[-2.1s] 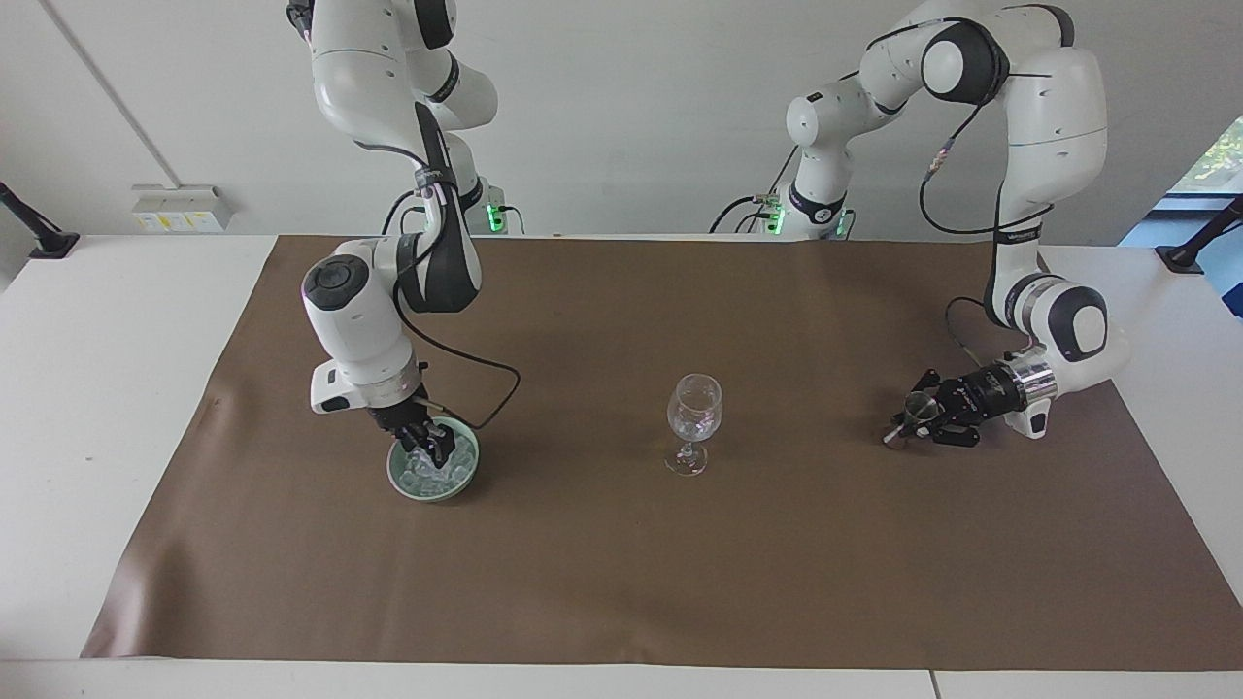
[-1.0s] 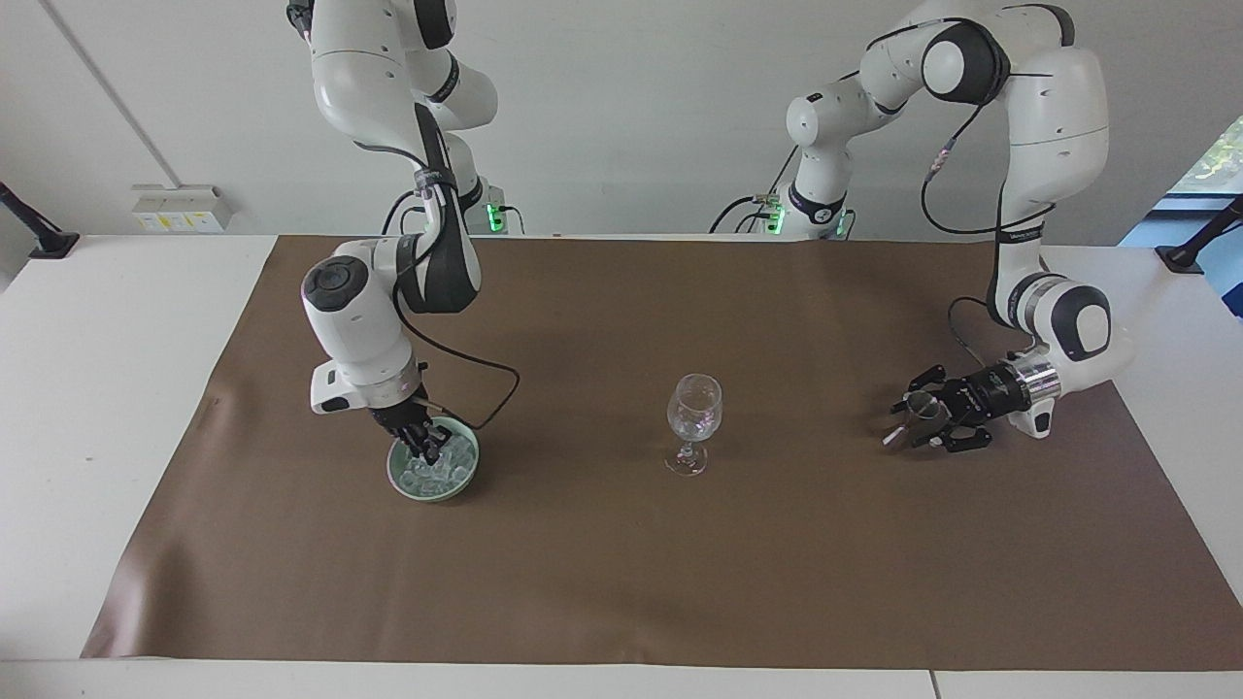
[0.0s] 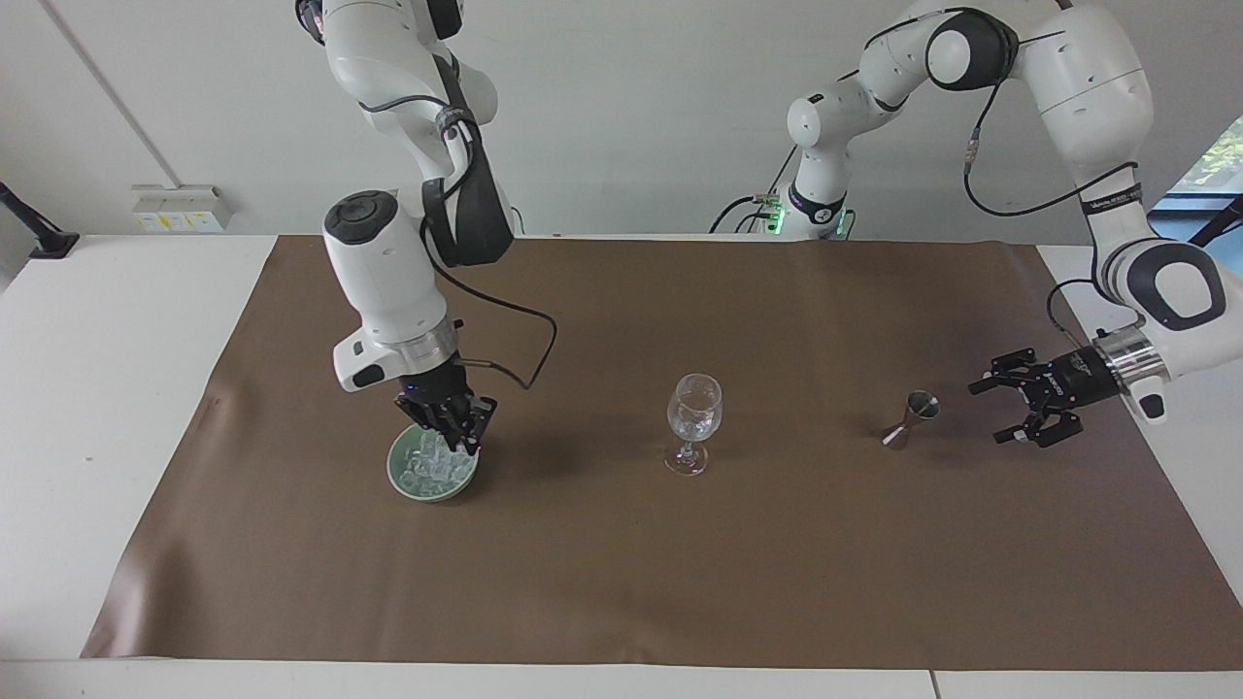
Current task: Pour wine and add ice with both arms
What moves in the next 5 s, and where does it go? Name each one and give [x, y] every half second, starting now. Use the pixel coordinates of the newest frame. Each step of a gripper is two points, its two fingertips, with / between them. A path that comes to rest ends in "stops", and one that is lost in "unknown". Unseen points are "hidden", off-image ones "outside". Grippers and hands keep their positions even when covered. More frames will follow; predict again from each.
clear ice cube: [460, 450] [565, 414] [628, 392] [678, 371] [689, 363] [688, 367] [692, 381] stops
robot's left gripper: [999, 437]/[976, 392] [1044, 407]/[1023, 367] [1060, 364]/[1046, 328] [1025, 332]/[1034, 302] [1010, 297]/[1041, 277] [993, 275]/[1048, 262] [963, 259]/[1033, 255] [932, 262]/[1001, 262] [943, 261]/[1012, 260] [940, 258]/[1008, 258] [944, 251]/[1012, 251]
robot's right gripper: [461, 447]/[476, 450] [557, 416]/[574, 414] [619, 397]/[635, 393] [672, 376]/[689, 371] [681, 370]/[698, 366] [679, 374]/[696, 370] [683, 385]/[700, 382] [689, 397]/[706, 393] stops

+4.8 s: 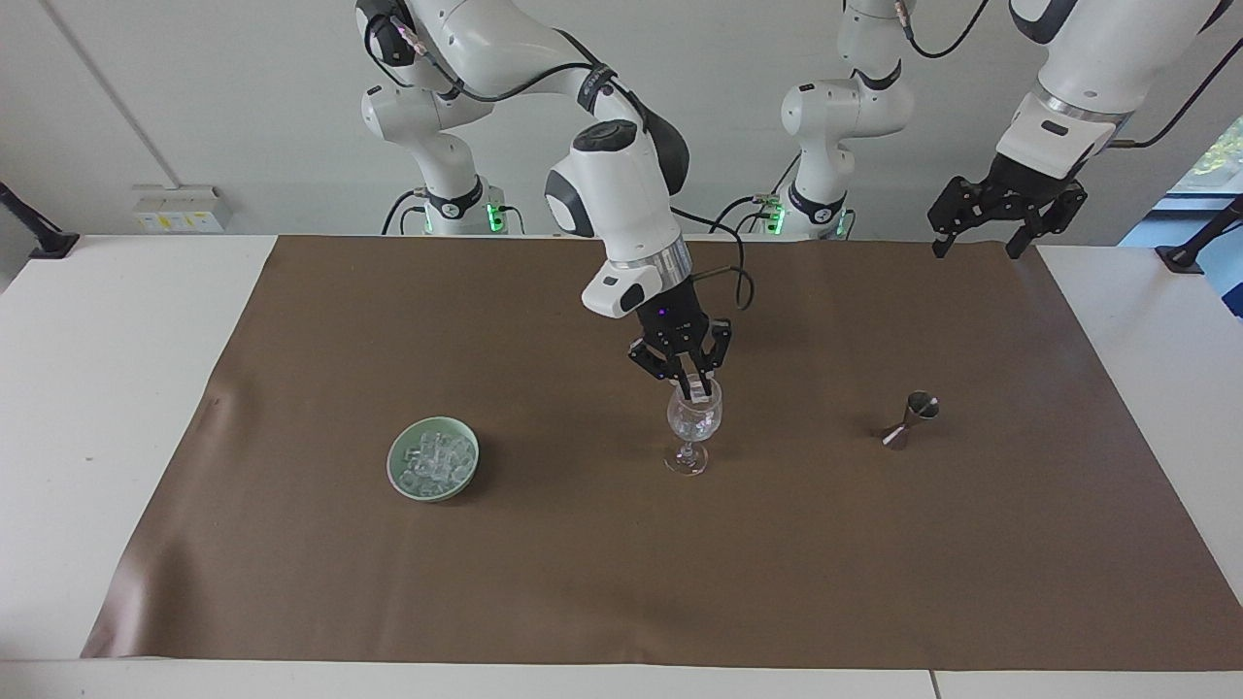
clear ice cube: [695, 388] [695, 388] [697, 387] [700, 386] [701, 384] [698, 384] [697, 384] [696, 416] stops
robot's right gripper: [691, 396]/[707, 393] [691, 396]/[707, 393] [691, 396]/[707, 393] [695, 393]/[711, 390] [696, 391]/[712, 388] [692, 389]/[708, 387] [691, 388]/[707, 386] [688, 389]/[708, 386] [688, 388]/[709, 385] [677, 385]/[700, 381] [574, 351]/[606, 346]

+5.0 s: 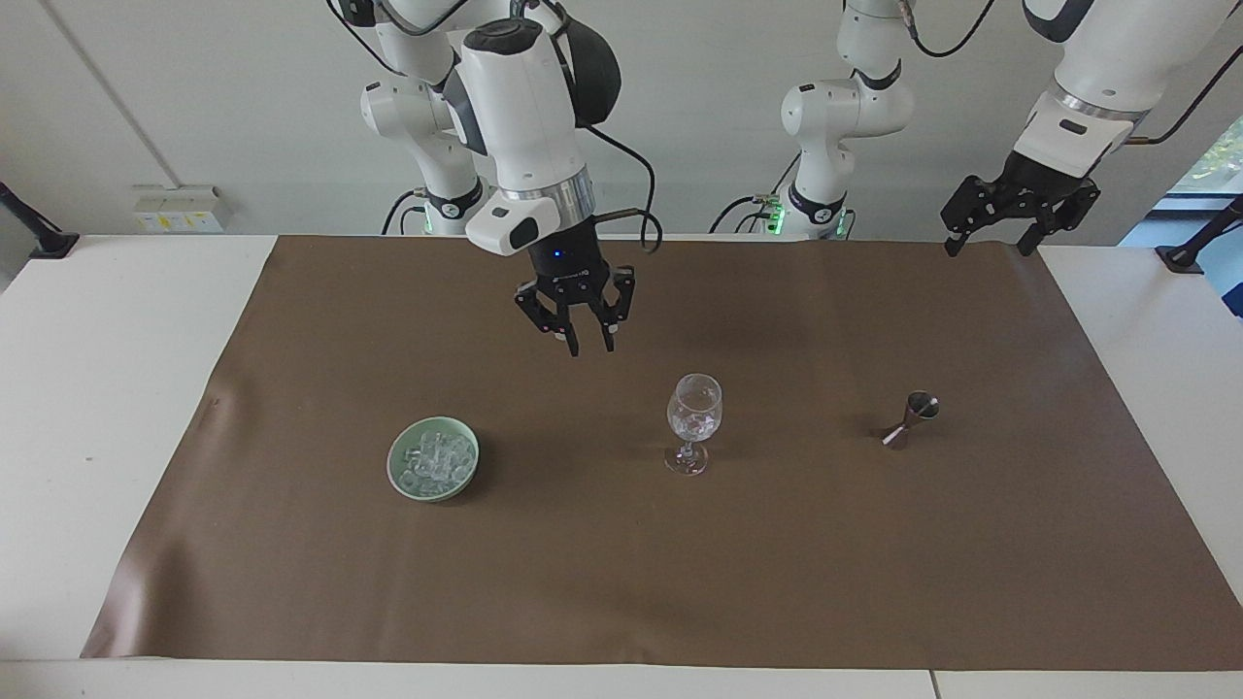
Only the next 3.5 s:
robot's right gripper: [575, 352]/[608, 347] [457, 302]/[529, 294] [348, 265]/[419, 263] [291, 255]/[362, 254] [297, 259]/[369, 257] [310, 259]/[383, 256] [300, 259]/[372, 257] [291, 258]/[363, 257]

